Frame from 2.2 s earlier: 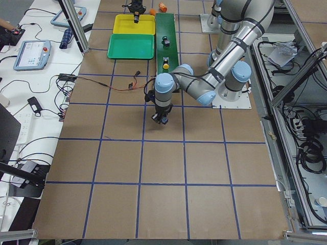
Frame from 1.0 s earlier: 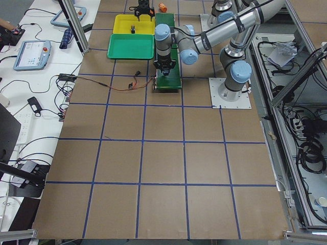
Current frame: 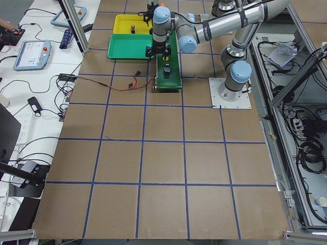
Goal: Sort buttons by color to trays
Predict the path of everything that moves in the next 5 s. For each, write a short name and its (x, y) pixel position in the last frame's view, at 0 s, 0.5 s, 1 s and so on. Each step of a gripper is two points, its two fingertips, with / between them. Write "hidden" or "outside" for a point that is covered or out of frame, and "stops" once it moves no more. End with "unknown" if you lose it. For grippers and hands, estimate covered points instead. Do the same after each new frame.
green push button: hidden hidden hidden (166, 31) (166, 29) (159, 26) (152, 22) (145, 26) (139, 35) (134, 43) (134, 43)
yellow push button: (166, 57) (165, 55) (165, 53) (165, 51) (165, 49) (165, 48) (165, 46) (165, 44) (165, 42) (165, 41) (165, 39)
green push button: (167, 69) (167, 67) (167, 65) (167, 63) (167, 61) (166, 59) (166, 57) (166, 55) (166, 54) (166, 52) (166, 50)
robot's left gripper: (151, 61)/(164, 60) (152, 45)/(165, 41) (155, 42)/(164, 34) (159, 42)/(162, 33) stops
robot's right gripper: (160, 28)/(149, 28) (165, 28)/(154, 28) (170, 29)/(159, 30) (171, 29)/(161, 31) (169, 28)/(163, 29) (166, 24)/(162, 25) (158, 21)/(154, 21) (140, 24)/(136, 24) (135, 37)/(131, 36) (139, 41)/(130, 40) (146, 32)/(135, 32)

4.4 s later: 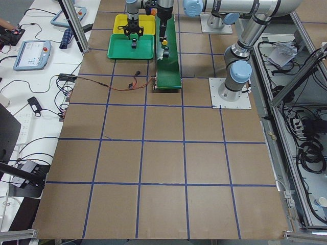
yellow push button: (165, 41) (165, 39) (165, 37) (165, 36) (165, 34) (165, 33) (164, 32) (164, 30) (164, 29) hidden hidden
green push button: (166, 52) (166, 50) (166, 48) (166, 46) (165, 44) (165, 43) (165, 41) (165, 39) (165, 38) (165, 36) (165, 35)
robot's right gripper: (138, 41)/(130, 41) (145, 34)/(134, 33) (157, 23)/(146, 23) (168, 21)/(158, 22) (170, 23)/(159, 24) (171, 25)/(160, 26) (171, 26)/(160, 27) (170, 28)/(160, 29) (168, 28)/(159, 29) (164, 25)/(160, 25) (160, 21)/(156, 21)

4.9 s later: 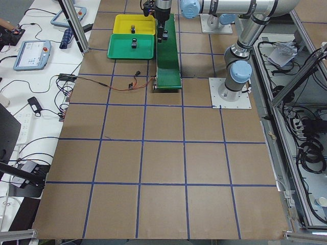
yellow push button: hidden hidden (136, 19) (137, 22) (137, 26) stops
green push button: (165, 35) (165, 34) (165, 32) (165, 31) (165, 30) (165, 28) (165, 27) (165, 25) (165, 24) (165, 23) hidden
robot's right gripper: (163, 23)/(159, 23) (145, 19)/(141, 18) (139, 23)/(135, 22) (144, 22)/(134, 22) (160, 16)/(149, 18) (171, 19)/(160, 20) (171, 21)/(161, 22) (170, 23)/(160, 24) (169, 24)/(160, 24) (166, 22)/(162, 22) (163, 18)/(159, 18)

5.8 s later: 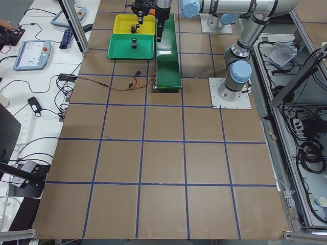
green push button: (141, 19) (134, 31) (131, 41) (132, 49) (133, 52) stops
robot's right gripper: (139, 21)/(135, 21) (132, 35)/(128, 35) (134, 40)/(129, 40) (137, 38)/(125, 37) (140, 17)/(127, 16) outside outside outside outside outside outside

